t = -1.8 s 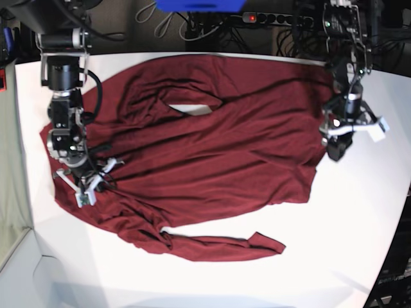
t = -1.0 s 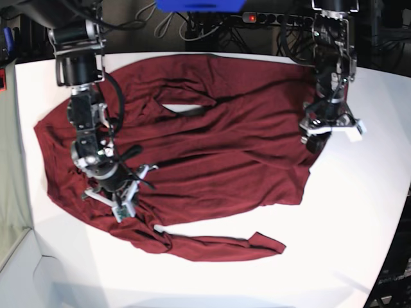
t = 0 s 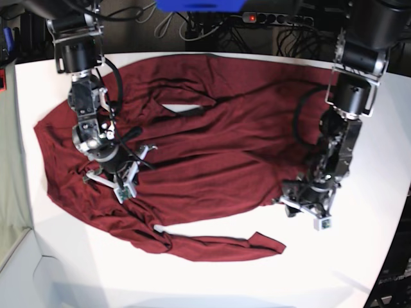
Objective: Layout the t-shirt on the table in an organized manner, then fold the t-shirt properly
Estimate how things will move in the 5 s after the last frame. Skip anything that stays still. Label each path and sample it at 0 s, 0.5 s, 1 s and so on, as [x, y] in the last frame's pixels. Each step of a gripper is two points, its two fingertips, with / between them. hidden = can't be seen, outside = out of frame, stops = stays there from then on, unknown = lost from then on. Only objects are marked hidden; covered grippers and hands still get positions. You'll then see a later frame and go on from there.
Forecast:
dark red long-sleeved t-shirt: [187, 146] [187, 146] [184, 148] [176, 148] [170, 143] stops
robot's left gripper: [301, 215]/[288, 218] [298, 200]/[287, 202] [287, 209]/[286, 209] [255, 203]/[253, 203] [233, 153]/[231, 153] [220, 137]/[205, 127] [262, 147]/[240, 139] [264, 142]/[243, 138] [256, 140]/[241, 136] [243, 140]/[240, 139] [243, 143]/[243, 143]
robot's right gripper: [136, 186]/[135, 187] [133, 186]/[132, 187] [132, 185]/[132, 185] [131, 183]/[131, 184] [126, 185]/[125, 186] stops

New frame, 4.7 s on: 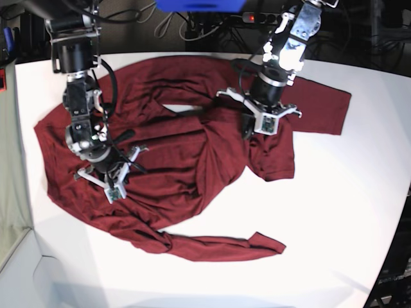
dark red long-sleeved t-shirt: [170, 143] [170, 143] [170, 143] [170, 143] [170, 143] [170, 143] [172, 145] [181, 153] [183, 156] stops
robot's left gripper: [243, 138]/[243, 138] [247, 142]/[239, 140] [271, 146]/[253, 144] [257, 144]/[240, 141] [254, 141]/[243, 139] [250, 137]/[249, 137] [253, 206]/[252, 206] [277, 280]/[276, 280] [288, 305]/[287, 305] [304, 278]/[286, 279] [306, 237]/[286, 237]
robot's right gripper: [126, 185]/[126, 185] [126, 184]/[126, 185] [126, 184]/[125, 185] [126, 184]/[126, 185] [126, 184]/[126, 185] [126, 184]/[125, 185] [126, 182]/[125, 182] [122, 187]/[122, 187] [121, 177]/[120, 177] [120, 170]/[119, 170] [121, 164]/[120, 164]

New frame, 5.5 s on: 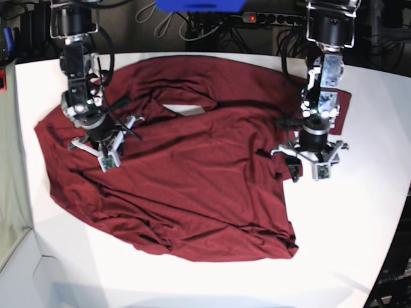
dark red long-sleeved t-shirt: [184, 155] [184, 155] [191, 154] [206, 149] stops
robot's left gripper: [312, 182]/[293, 183] [306, 167]/[291, 168] [336, 140]/[335, 141] [355, 117]/[355, 117] [361, 123]/[357, 126] [375, 131]/[364, 140] [303, 204]/[290, 209] [319, 184]/[307, 189] [343, 169]/[331, 176] [322, 226]/[310, 233] [313, 215]/[300, 221]
robot's right gripper: [121, 158]/[120, 158] [121, 158]/[121, 158] [121, 157]/[120, 157] [122, 154]/[121, 154] [122, 152]/[121, 152] [116, 159]/[115, 159] [97, 200]/[96, 200] [87, 208]/[86, 208] [75, 204]/[74, 204] stops

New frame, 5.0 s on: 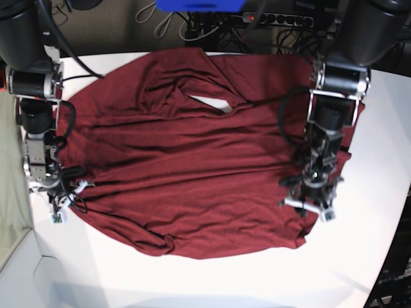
dark red long-sleeved t-shirt: [205, 149] [205, 149] [204, 148] [204, 148] [204, 148] [200, 147] [199, 146] [199, 146] [198, 146] [198, 144] [197, 142]
robot's left gripper: [313, 215]/[300, 221] [328, 187]/[316, 192] [320, 171]/[307, 175] [339, 187]/[326, 192] [322, 198]/[310, 203] [325, 171]/[311, 174] [314, 157]/[300, 159] [322, 224]/[308, 229] [278, 243]/[264, 247] [291, 204]/[277, 205] [294, 185]/[279, 186]
robot's right gripper: [73, 206]/[72, 206] [76, 215]/[75, 215] [85, 216]/[84, 216] [118, 227]/[117, 228] [122, 210]/[121, 210] [112, 208]/[112, 208] [113, 208]/[112, 208] [113, 207]/[112, 207] [114, 199]/[113, 199] stops

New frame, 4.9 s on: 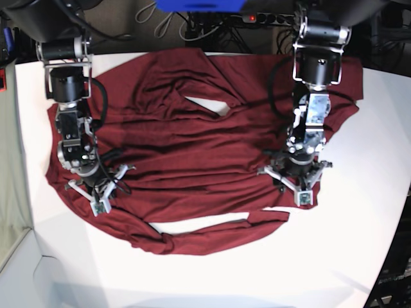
robot's left gripper: [294, 185]/[279, 186] [298, 232]/[282, 233] [289, 220]/[275, 222] [291, 214]/[277, 216] [293, 227]/[279, 229] [294, 217]/[279, 219] [304, 214]/[290, 216] [305, 203]/[291, 205] [310, 191]/[296, 193] [314, 190]/[300, 191] [313, 229]/[298, 230]
robot's right gripper: [114, 197]/[114, 198] [117, 198]/[116, 198] [117, 198]/[116, 198] [117, 198]/[116, 198] [132, 234]/[118, 237] [139, 220]/[122, 223] [121, 216]/[120, 216] [118, 215]/[117, 216] [97, 215]/[96, 215] [111, 191]/[109, 191] [115, 191]/[104, 195]

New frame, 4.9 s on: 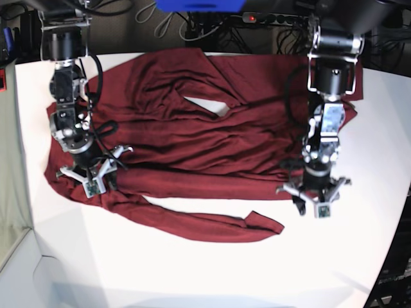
dark red long-sleeved t-shirt: [199, 135] [199, 135] [199, 135] [199, 135] [199, 135] [201, 137] [207, 142] [208, 144] [208, 146] [208, 148] [208, 150]
robot's left gripper: [316, 213]/[301, 214] [275, 231]/[260, 232] [258, 220]/[244, 219] [299, 224]/[285, 224] [294, 217]/[279, 217] [308, 193]/[293, 194] [325, 210]/[311, 212] [330, 232]/[316, 234] [319, 194]/[305, 195] [329, 212]/[316, 214] [333, 232]/[319, 234]
robot's right gripper: [115, 190]/[104, 194] [116, 190]/[105, 194] [117, 190]/[105, 194] [116, 191]/[105, 195] [117, 191]/[105, 194] [116, 191]/[105, 194] [117, 182]/[106, 186] [110, 194]/[97, 198] [107, 185]/[100, 187] [103, 205]/[96, 206] [93, 230]/[86, 231]

